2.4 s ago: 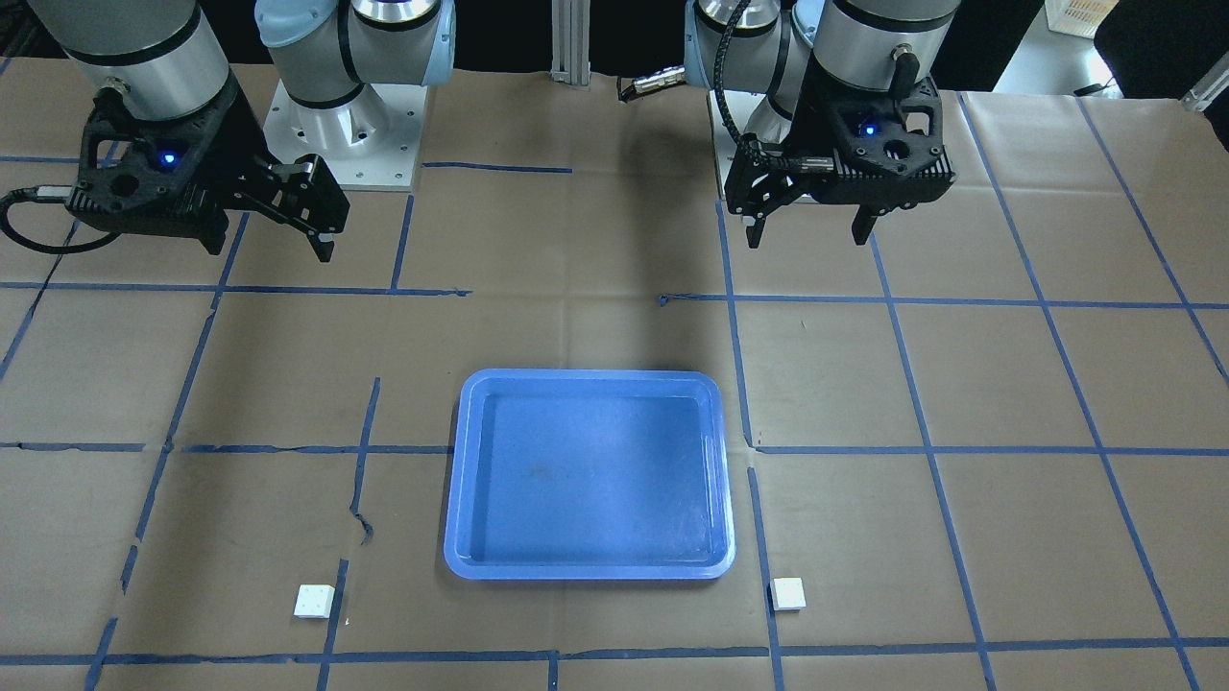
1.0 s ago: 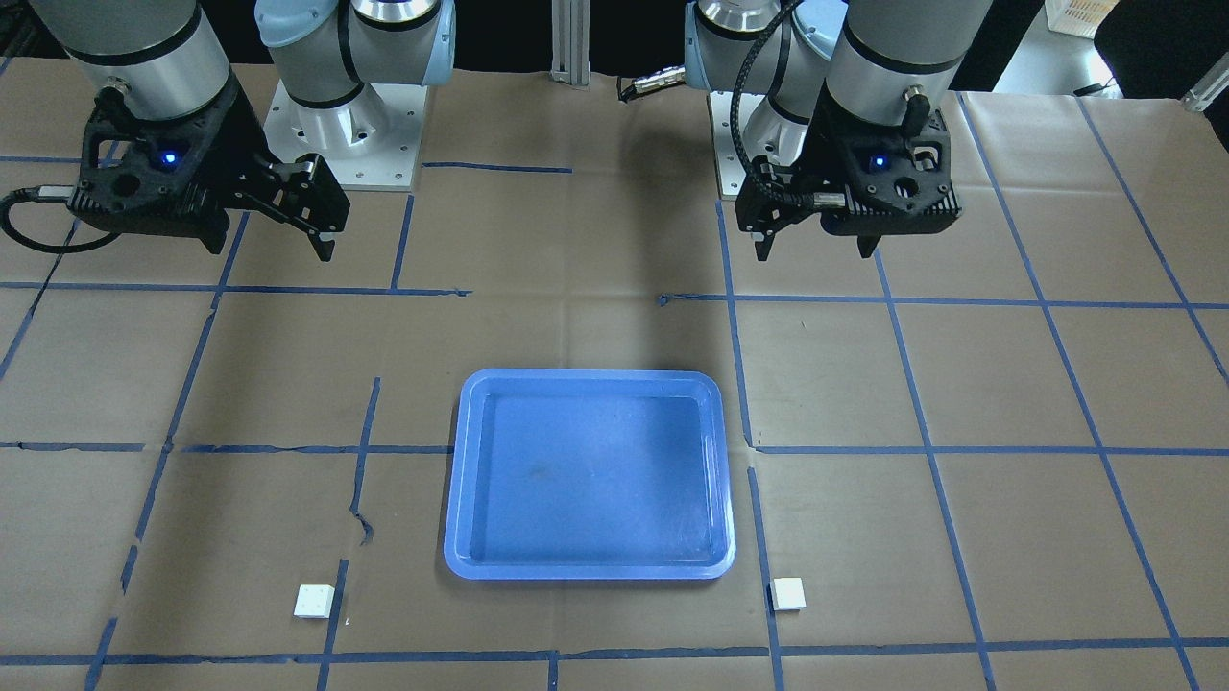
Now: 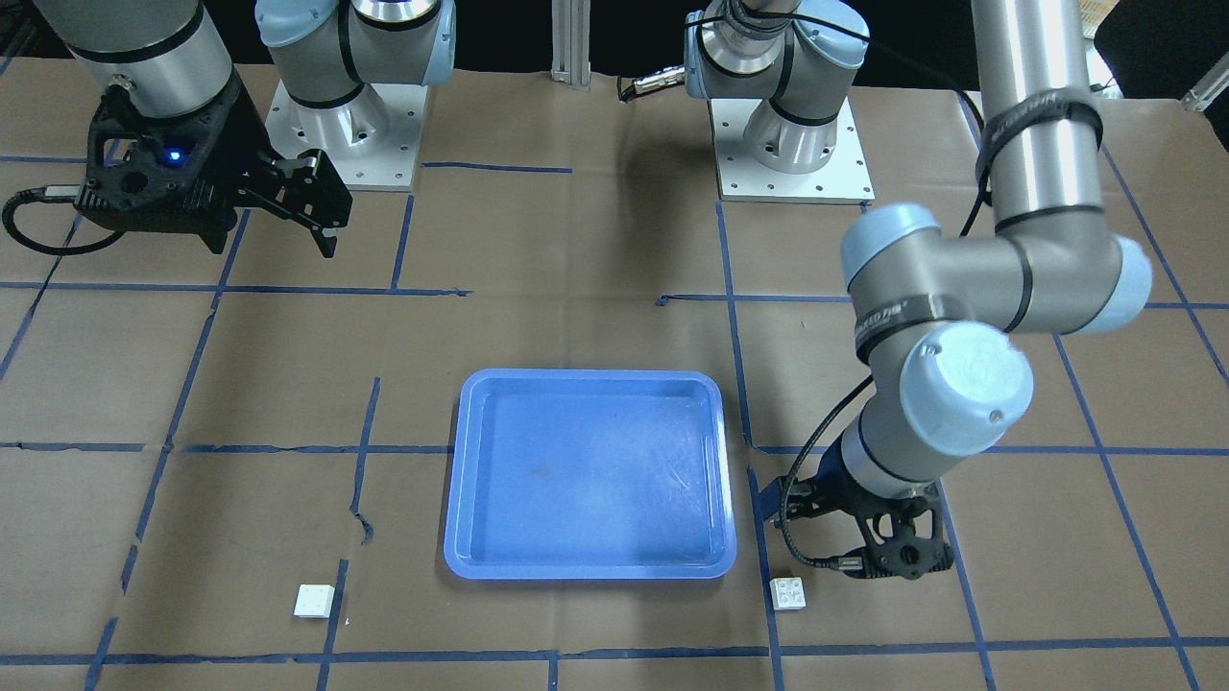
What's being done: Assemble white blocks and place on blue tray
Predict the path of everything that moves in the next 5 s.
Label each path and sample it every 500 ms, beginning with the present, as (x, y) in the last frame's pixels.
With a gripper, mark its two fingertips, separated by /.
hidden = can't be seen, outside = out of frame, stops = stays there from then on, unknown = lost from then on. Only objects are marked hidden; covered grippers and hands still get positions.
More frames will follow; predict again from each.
white block: (787, 593) (787, 593) (791, 600) (782, 596) (741, 560) (700, 524) (649, 485) (606, 456) stops
robot's left gripper: (845, 540)/(770, 547) (827, 566)/(759, 573) (810, 579)/(772, 582) (805, 589)/(779, 591) (805, 579)/(776, 579) (708, 502)/(682, 489) (645, 465)/(631, 443) (625, 468)/(615, 445) (620, 472)/(612, 449) (620, 474)/(611, 446) (626, 485)/(607, 432)
robot's right gripper: (329, 251)/(226, 256) (318, 252)/(225, 298) (244, 316)/(191, 398) (184, 413)/(153, 509) (219, 475)/(202, 569) (257, 518)/(237, 609) (291, 545)/(274, 633) (312, 553)/(296, 638) (318, 554)/(303, 636) (324, 551)/(311, 628) (325, 574)/(317, 619)

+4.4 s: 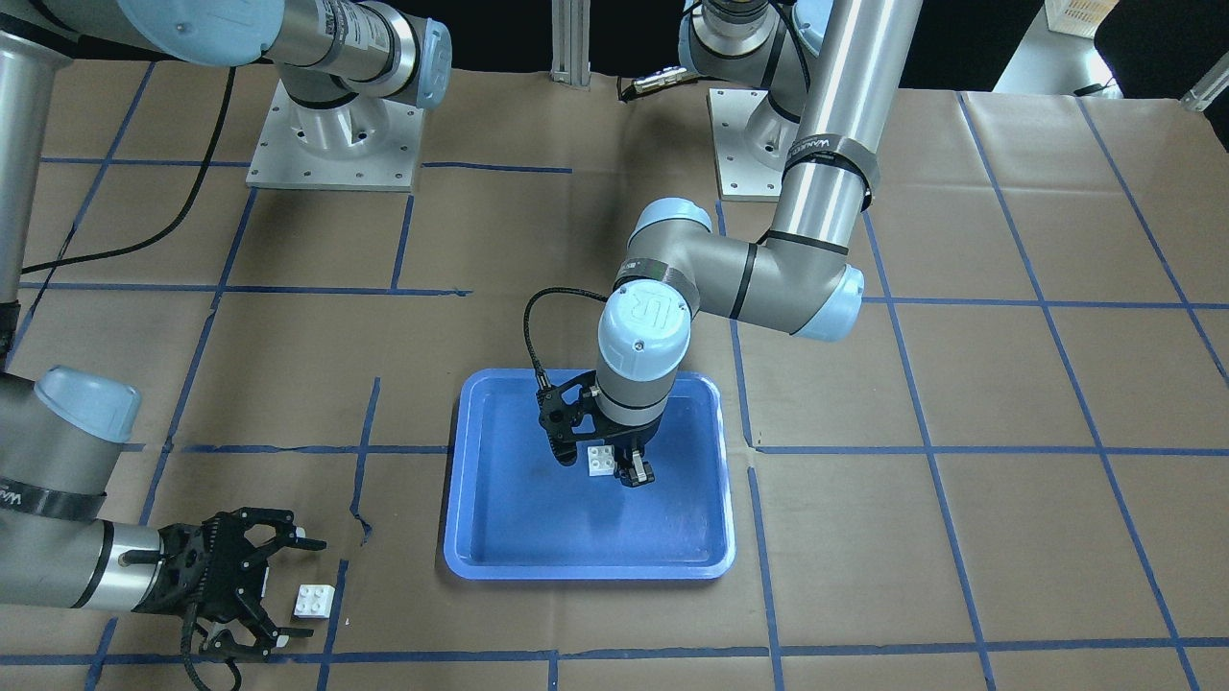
white block: (313, 601) (313, 601) (299, 599) (277, 595) (355, 548) (436, 500) (518, 452) (538, 456) (556, 463) (568, 463) (576, 459)
robot's left gripper: (620, 472)/(612, 447) (624, 484)/(607, 435) (642, 444)/(621, 386) (702, 328)/(669, 263) (785, 258)/(727, 199) (829, 227)/(745, 187) (837, 212)/(744, 196) (839, 210)/(746, 198) (841, 209)/(747, 198) (850, 210)/(756, 200) (850, 212)/(756, 202)
robot's right gripper: (323, 550)/(310, 629) (325, 569)/(316, 621) (321, 583)/(316, 615) (292, 579)/(285, 613) (305, 503)/(297, 536) (410, 458)/(404, 487) (526, 440)/(520, 467) (563, 445)/(560, 471) (567, 456)/(563, 481) (574, 454)/(571, 479) (582, 448)/(579, 473)

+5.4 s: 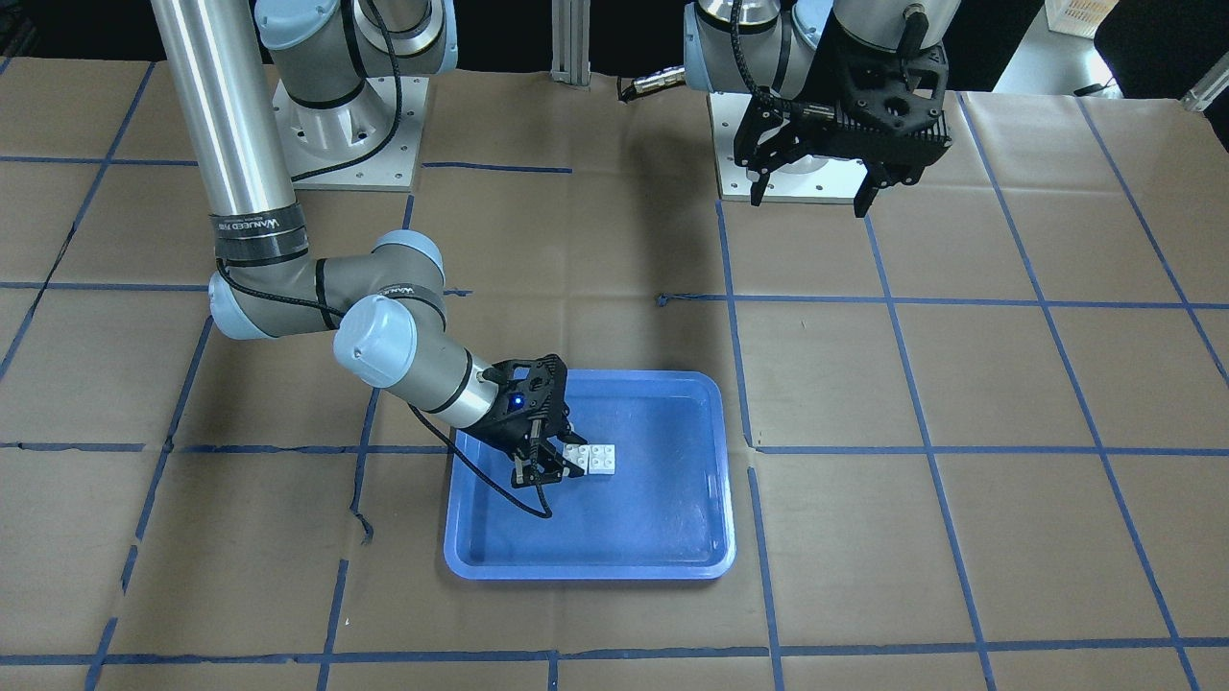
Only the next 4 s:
robot's right gripper: (582, 448)/(579, 472) (583, 447)/(579, 472) (583, 448)/(580, 472) (583, 446)/(580, 474) (583, 444)/(579, 476) (584, 445)/(580, 477) (581, 438)/(570, 488) (541, 435)/(503, 500) (437, 404)/(372, 465)

